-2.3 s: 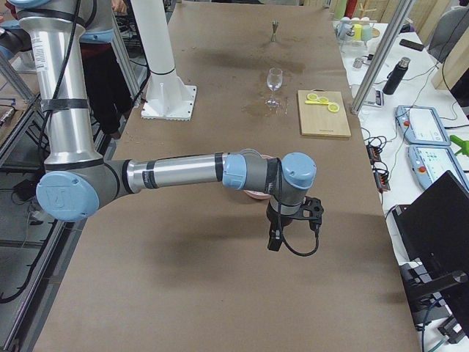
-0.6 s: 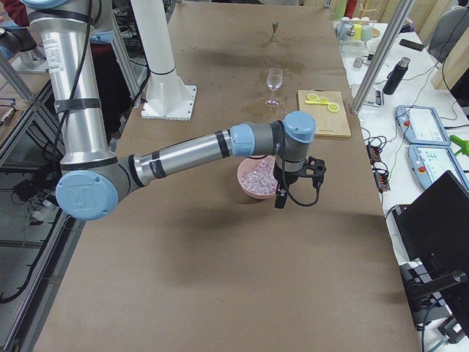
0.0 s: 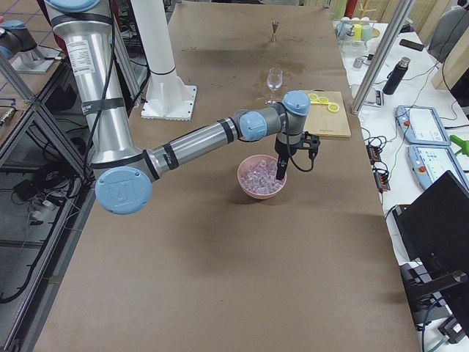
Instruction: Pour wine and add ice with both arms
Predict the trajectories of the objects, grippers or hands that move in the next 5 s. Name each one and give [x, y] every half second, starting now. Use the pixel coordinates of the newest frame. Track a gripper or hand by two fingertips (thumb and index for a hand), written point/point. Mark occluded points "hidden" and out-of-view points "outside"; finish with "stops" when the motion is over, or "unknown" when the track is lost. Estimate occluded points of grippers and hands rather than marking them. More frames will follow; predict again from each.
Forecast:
robot's left gripper: outside/[261, 1] [262, 2]/[259, 8] [263, 10]/[260, 16] [263, 18]/[261, 24] [265, 24]/[263, 31] [270, 28]/[268, 34] [272, 28]/[270, 34] [272, 27]/[271, 33] [272, 31]/[271, 37] stops
robot's right gripper: [282, 160]/[279, 178] [278, 161]/[276, 178] [272, 165]/[269, 181] [264, 167]/[261, 182] [257, 170]/[255, 183] [255, 172]/[252, 185] [254, 173]/[252, 186] [253, 174]/[251, 186] [254, 178]/[252, 186] stops

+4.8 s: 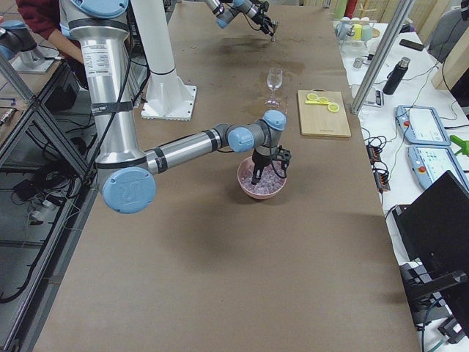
steel jigger: [275, 31] [275, 31] [275, 31] [275, 31] [276, 32] [277, 33] [278, 34] [286, 33] [288, 38] [288, 44] [286, 47]
clear ice cube: [254, 185] [257, 184] [261, 183] [266, 180] [272, 176] [278, 172] [283, 168] [284, 166] [286, 164] stops
hand on the left: outside outside outside [81, 84]/[80, 90] outside outside outside [89, 96]/[88, 102] outside outside outside
robot's left gripper: [274, 29]/[273, 36] [276, 31]/[275, 37] [276, 32]/[275, 37] [276, 33]/[276, 37] [277, 34]/[276, 36] [277, 34]/[276, 36] [280, 36]/[279, 38] [288, 37]/[287, 39] [293, 38]/[293, 39] [289, 52]/[288, 53] [288, 53]/[286, 54]
robot's right gripper: [255, 179]/[254, 184] [258, 179]/[257, 184] [263, 177]/[262, 182] [268, 174]/[267, 179] [278, 168]/[277, 174] [283, 166]/[282, 172] [284, 161]/[283, 167] [285, 159]/[284, 165] [287, 157]/[286, 163] stops

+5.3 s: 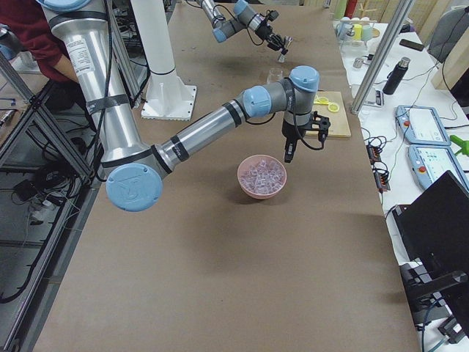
clear ice cube: [287, 163] [287, 161] [287, 161] [287, 160] [287, 159] [287, 158] [286, 156] [285, 154] [284, 151] [285, 149] [285, 146]
robot's right gripper: [289, 155]/[288, 161] [289, 154]/[288, 160] [288, 154]/[287, 160] [289, 153]/[288, 159] [289, 152]/[288, 158] [288, 150]/[287, 156] [288, 148]/[287, 154] [287, 146]/[285, 152] [286, 144]/[284, 150] [286, 142]/[285, 149] [287, 138]/[286, 144]

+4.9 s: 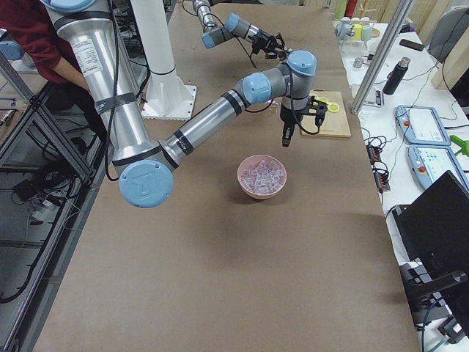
clear ice cube: [285, 147] [286, 140] [288, 133] [289, 125] [294, 119] [297, 108] [297, 93] [298, 78] [293, 73] [288, 70] [284, 68]
robot's left gripper: [290, 53]/[288, 57] [290, 52]/[288, 55] [289, 52]/[287, 55] [289, 51]/[287, 54] [288, 50]/[287, 54] [288, 48]/[286, 52] [293, 43]/[291, 47] [299, 37]/[297, 40] [297, 29]/[296, 31] [288, 26]/[287, 28] [283, 24]/[282, 26]
robot's right gripper: [287, 139]/[286, 145] [287, 134]/[286, 140] [288, 129]/[287, 135] [289, 119]/[289, 125] [295, 112]/[295, 117] [301, 102]/[301, 107] [303, 86]/[303, 91] [297, 73]/[298, 77] [292, 64]/[293, 68] [286, 63]/[287, 66] [283, 65]/[284, 68]

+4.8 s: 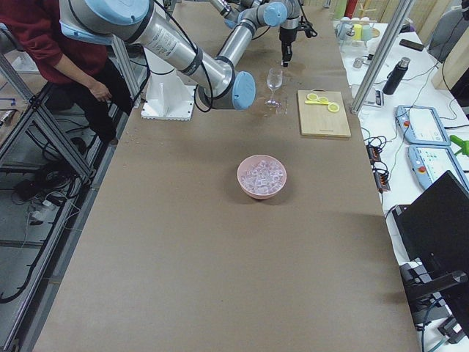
clear ice cube: [285, 67] [282, 69] [279, 72] [277, 78] [275, 83] [274, 86] hidden hidden hidden [274, 86] [274, 86]
robot's left gripper: [285, 24]/[284, 26] [282, 25]/[281, 27] [279, 30]/[278, 32] [277, 34]/[276, 35] [276, 35]/[276, 36] [276, 35]/[275, 37] [277, 33]/[274, 37] [271, 30]/[266, 36] [266, 19]/[263, 24] [276, 3]/[275, 7] outside
robot's right gripper: [284, 64]/[285, 67] [281, 67]/[282, 70] [279, 67]/[280, 70] [278, 69]/[279, 72] [278, 65]/[280, 72] [288, 60]/[290, 70] [302, 82]/[306, 95] [306, 124]/[313, 140] [297, 180]/[304, 201] [288, 213]/[291, 238] [285, 219]/[287, 244]

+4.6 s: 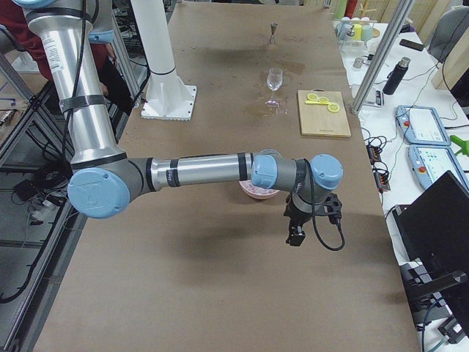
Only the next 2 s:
robot's left gripper: outside/[278, 3] outside outside outside outside

